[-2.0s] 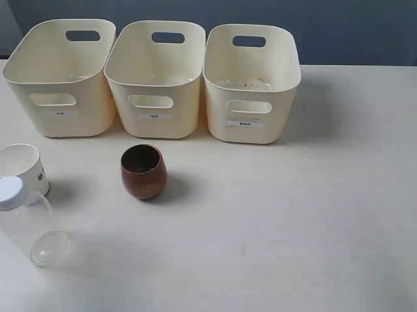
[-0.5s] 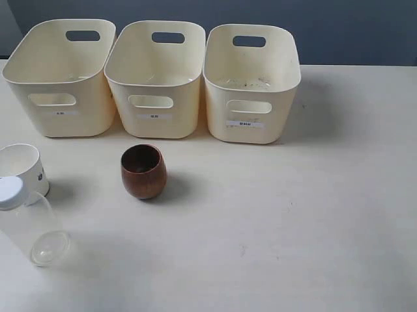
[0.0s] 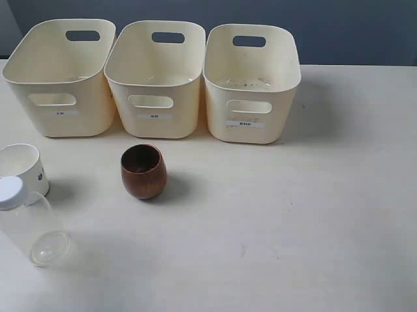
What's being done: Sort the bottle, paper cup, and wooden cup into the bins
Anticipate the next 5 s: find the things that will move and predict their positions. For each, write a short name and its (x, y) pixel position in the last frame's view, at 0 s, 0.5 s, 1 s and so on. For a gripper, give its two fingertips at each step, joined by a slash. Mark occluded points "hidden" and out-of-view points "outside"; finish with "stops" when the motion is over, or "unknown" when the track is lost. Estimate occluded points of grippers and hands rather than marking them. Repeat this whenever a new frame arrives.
clear plastic bottle with white cap: (31, 221) (31, 221) (31, 221) (31, 221) (31, 221) (31, 221) (31, 221) (31, 221) (31, 221) (31, 219) (34, 192)
black robot gripper: outside outside outside (120, 79)/(139, 57) (48, 160)/(72, 117) (30, 176)/(50, 133) (12, 193)/(28, 149) (0, 207)/(13, 162) (0, 210)/(7, 163) (0, 208)/(5, 172) (0, 178)/(7, 150)

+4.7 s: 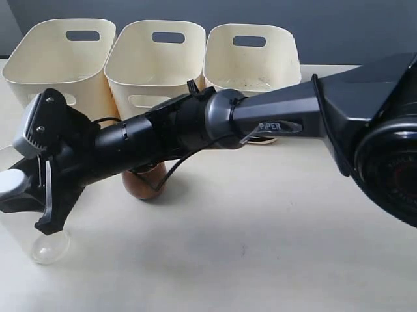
clear plastic bottle with white cap: (31, 218) (36, 174) (100, 118) (203, 54) (263, 27) (258, 57) (254, 64) (248, 71) (241, 79) (241, 79) hidden
black robot gripper: (0, 205)/(6, 177) (0, 159)/(7, 133) outside outside outside (244, 41)/(250, 34) (242, 42)/(248, 35) (233, 33)/(244, 22) (218, 23)/(236, 7) (162, 107)/(168, 80) (140, 166)/(141, 134)

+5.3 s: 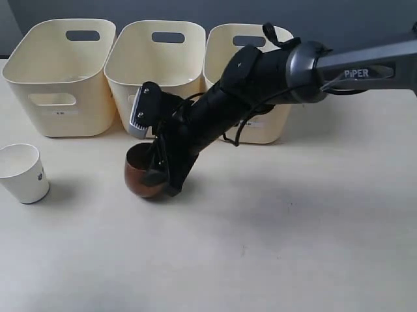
brown wooden cup: (147, 170) (151, 163) (138, 130) (117, 106) (98, 102) (79, 97) (71, 95) hidden hidden hidden hidden
black robot gripper: (143, 181)/(147, 148) (144, 174)/(144, 148) (130, 142)/(129, 118) (110, 109)/(111, 87) (92, 87)/(96, 70) (74, 65)/(81, 52) (62, 68)/(68, 55) (60, 116)/(58, 98) (65, 157)/(55, 135) (46, 155)/(35, 136) (44, 164)/(30, 147)

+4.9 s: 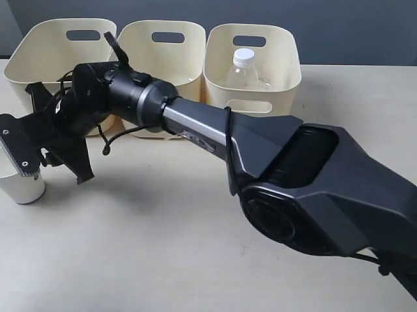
white paper cup: (19, 174) (12, 181) (11, 183) (11, 183) (11, 183) (12, 170) (37, 127) (33, 47) (122, 22) (167, 47) (162, 76)
black robot gripper: (46, 162)/(32, 145) (37, 173)/(23, 155) (39, 165)/(20, 149) (27, 173)/(5, 157) (21, 185)/(0, 167) (18, 183)/(0, 164) (41, 140)/(22, 122) (34, 58)/(17, 38) (124, 31)/(117, 12) (166, 54)/(165, 36) (165, 74)/(164, 56)

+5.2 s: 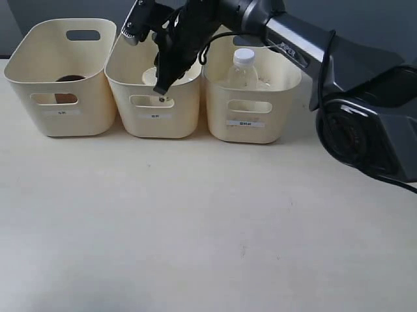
black robot gripper: (165, 83)/(164, 64) (171, 60)/(171, 41) (177, 38)/(179, 18) (203, 28)/(206, 12) (252, 69)/(255, 53) (254, 74)/(257, 55) outside outside outside outside outside

